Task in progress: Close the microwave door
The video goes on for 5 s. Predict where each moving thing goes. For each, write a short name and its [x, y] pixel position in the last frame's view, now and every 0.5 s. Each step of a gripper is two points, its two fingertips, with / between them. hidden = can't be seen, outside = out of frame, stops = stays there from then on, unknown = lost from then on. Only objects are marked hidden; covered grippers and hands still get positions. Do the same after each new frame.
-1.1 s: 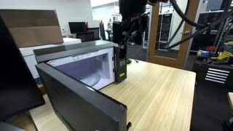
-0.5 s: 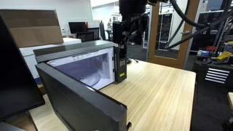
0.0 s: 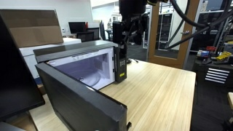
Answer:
black microwave door with green handle: [81, 106] [81, 106] [81, 106] [81, 106] [81, 106] [84, 103] [90, 98] [91, 91] [88, 84] [85, 80] [82, 78]
black two-finger robot gripper: [122, 58]/[125, 51] [93, 77]/[111, 59] [66, 95]/[99, 69] [56, 111]/[93, 96] [46, 127]/[87, 124] [60, 122]/[95, 116] [101, 103]/[112, 84] [115, 82]/[120, 69] [121, 67]/[125, 59] [119, 59]/[124, 54] [112, 58]/[117, 53]

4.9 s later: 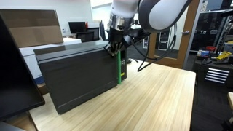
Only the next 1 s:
black two-finger robot gripper: [112, 57]/[118, 53] [109, 61]/[114, 56] [108, 63]/[116, 58]

